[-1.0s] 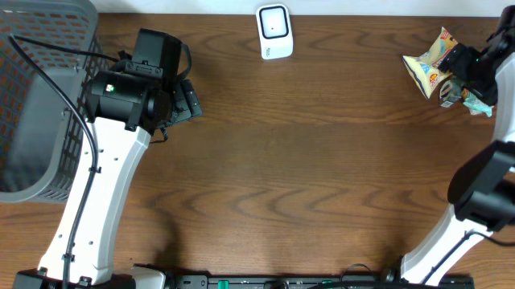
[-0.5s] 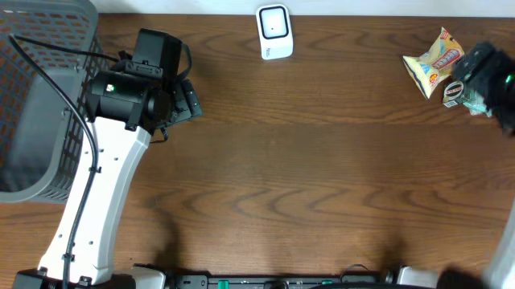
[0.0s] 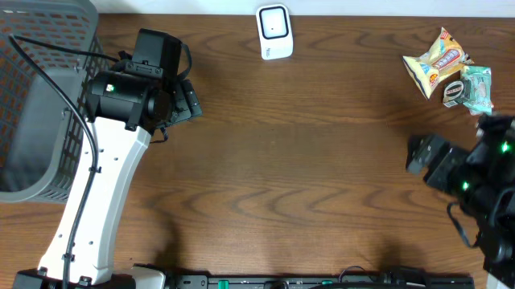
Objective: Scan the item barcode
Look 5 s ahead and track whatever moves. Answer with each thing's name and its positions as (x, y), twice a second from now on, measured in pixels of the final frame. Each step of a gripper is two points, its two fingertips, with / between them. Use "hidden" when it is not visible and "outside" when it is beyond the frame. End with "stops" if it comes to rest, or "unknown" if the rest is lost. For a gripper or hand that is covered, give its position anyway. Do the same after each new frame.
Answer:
robot's right gripper: (411, 137)/(455, 158) (403, 167)/(447, 189) (398, 162)/(442, 180) (375, 157)/(421, 154) (369, 162)/(413, 155) (368, 161)/(411, 156) (361, 167)/(404, 161) stops

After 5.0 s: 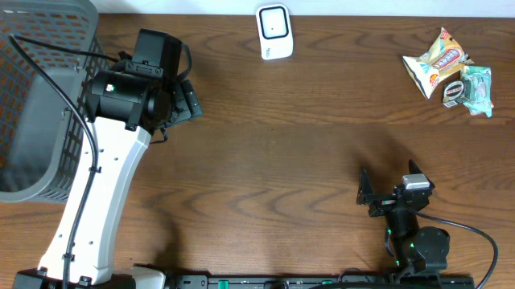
robot's left gripper: (139, 120)/(184, 106) (140, 137)/(185, 127) (138, 183)/(182, 182) (138, 187)/(181, 185) (148, 165)/(189, 167) (151, 162)/(192, 168) (150, 162)/(192, 168) stops

